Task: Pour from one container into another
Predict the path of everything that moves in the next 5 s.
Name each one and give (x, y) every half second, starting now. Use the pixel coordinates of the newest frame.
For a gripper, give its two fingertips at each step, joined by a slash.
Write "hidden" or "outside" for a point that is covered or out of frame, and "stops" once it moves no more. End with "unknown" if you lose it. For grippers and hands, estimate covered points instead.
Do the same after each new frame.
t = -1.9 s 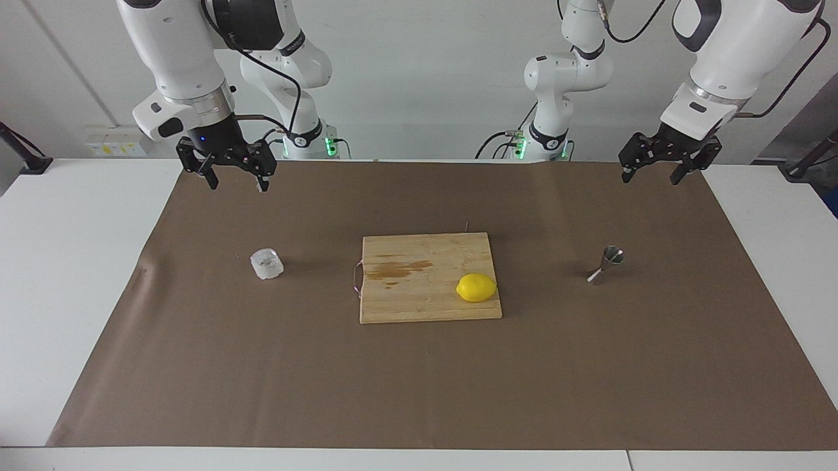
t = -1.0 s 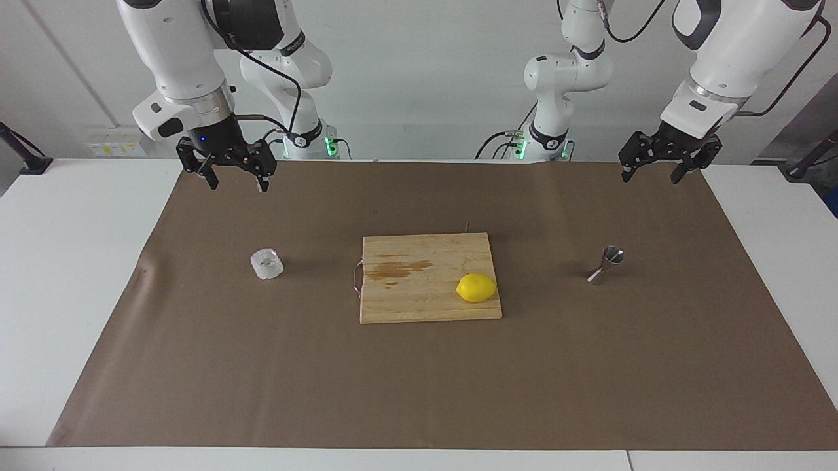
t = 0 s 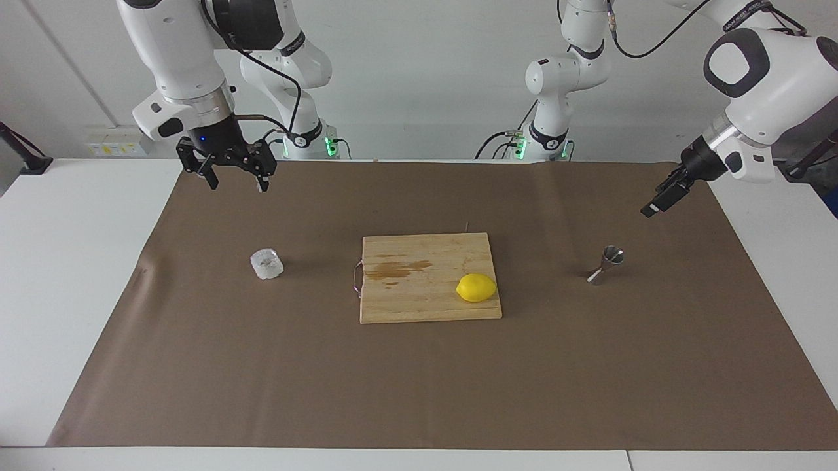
right gripper: (643, 212)/(649, 217) (647, 204)/(665, 235) (623, 231)/(660, 259) (609, 230)/(644, 257) (602, 232)/(638, 256) (599, 237)/(635, 261) (595, 240)/(633, 264) (593, 243)/(630, 266) (593, 246)/(630, 268) (594, 248)/(625, 268) (596, 250)/(622, 268)

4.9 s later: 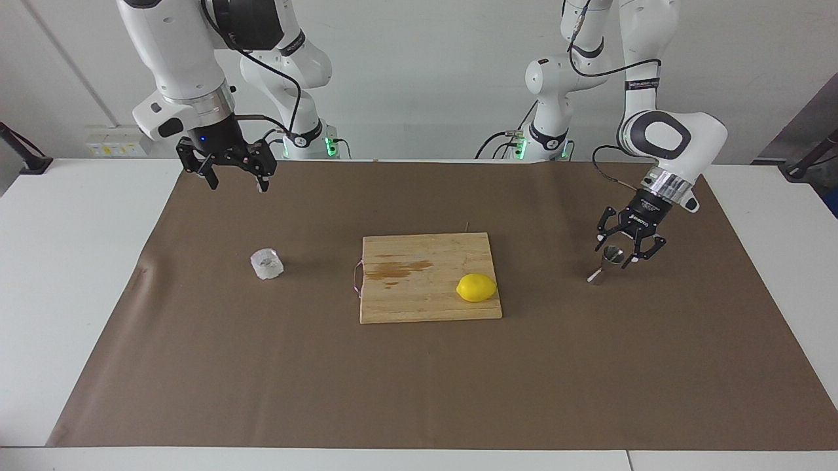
metal jigger: (606, 264) (606, 264) (608, 263) (602, 263) (581, 264) (493, 262) (433, 262) (409, 263) (402, 264) stops
right gripper: (596, 250)/(622, 268) (596, 250)/(622, 268) (604, 254)/(621, 266) (598, 250)/(616, 264) (577, 248)/(597, 264) (489, 248)/(505, 264) (428, 246)/(443, 262) (403, 247)/(416, 263) (395, 246)/(409, 263) (391, 243)/(410, 265) (393, 237)/(415, 265)

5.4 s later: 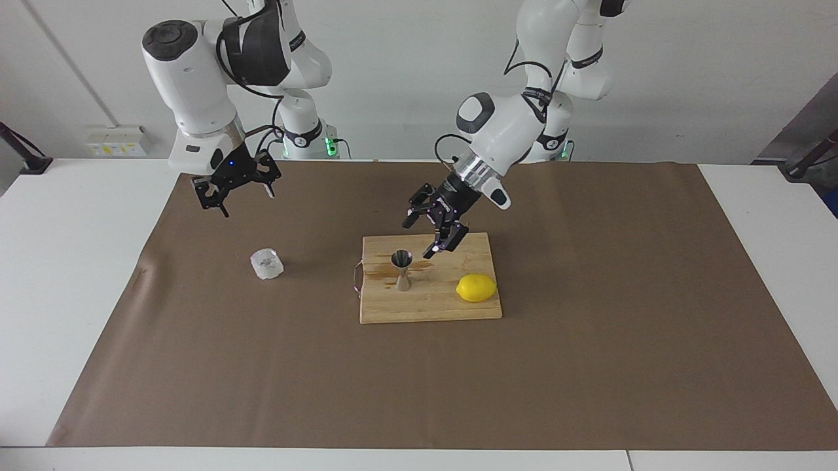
small translucent cup: (267, 264) (267, 264) (267, 264) (267, 264) (268, 264) (267, 266) (266, 266) (264, 267) (267, 266) (288, 263) (321, 259)
left gripper: (227, 216)/(272, 198) (230, 250)/(259, 217) (243, 273)/(262, 241) (251, 280)/(270, 248) (267, 284)/(280, 254) (271, 280)/(280, 262) (268, 281)/(277, 260) (264, 281)/(274, 259) (267, 281)/(276, 259) (287, 277)/(296, 255) (317, 274)/(327, 252)
right gripper: (405, 226)/(427, 258) (462, 250)/(479, 281) (498, 261)/(499, 287) (546, 270)/(528, 288) (595, 273)/(556, 280) (640, 259)/(597, 258) (674, 223)/(627, 221) (703, 190)/(653, 187) (700, 180)/(650, 177) (693, 183)/(644, 181) (692, 182)/(642, 179)

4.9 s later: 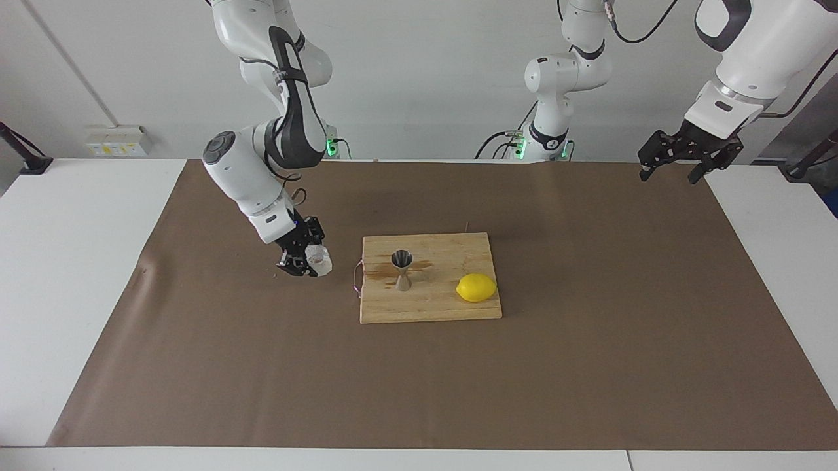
small translucent cup: (317, 260) (350, 251) (367, 250) (375, 253) (375, 255) (376, 255) (380, 255) stops
left gripper: (314, 275)/(323, 253) (342, 267)/(352, 245) (356, 267)/(368, 245) (372, 266)/(378, 245) (373, 269)/(378, 247) (375, 270)/(378, 247) (381, 270)/(381, 245) stops

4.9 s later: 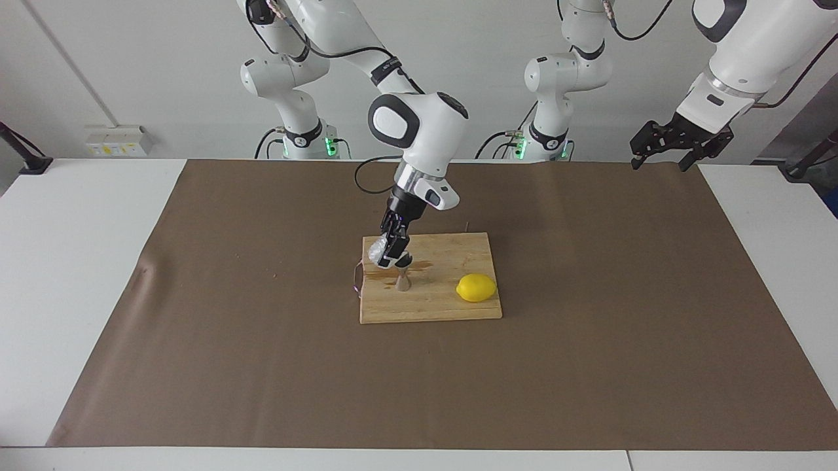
small translucent cup: (384, 253) (384, 250) (360, 249) (308, 258) (281, 266) (258, 274) stops
left gripper: (384, 267)/(385, 243) (377, 262)/(386, 242) (348, 264)/(362, 243) (298, 275)/(307, 250) (275, 282)/(285, 258) (256, 289)/(265, 266) (256, 289)/(264, 266) (255, 284)/(269, 256) (254, 279)/(275, 247) (256, 273)/(283, 244) (251, 247)/(293, 228)

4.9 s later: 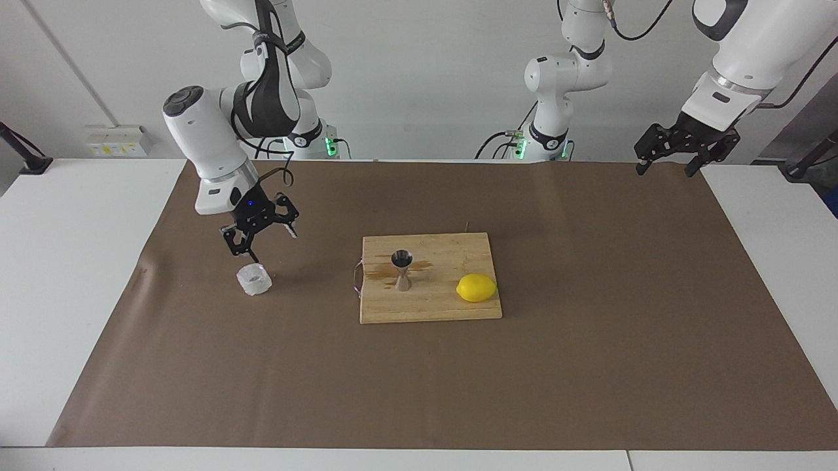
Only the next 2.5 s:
left gripper: (257, 262)/(296, 237) (234, 206)/(285, 203) (219, 211)/(269, 211) (217, 211)/(267, 212) (225, 207)/(273, 209) (229, 208)/(276, 211)

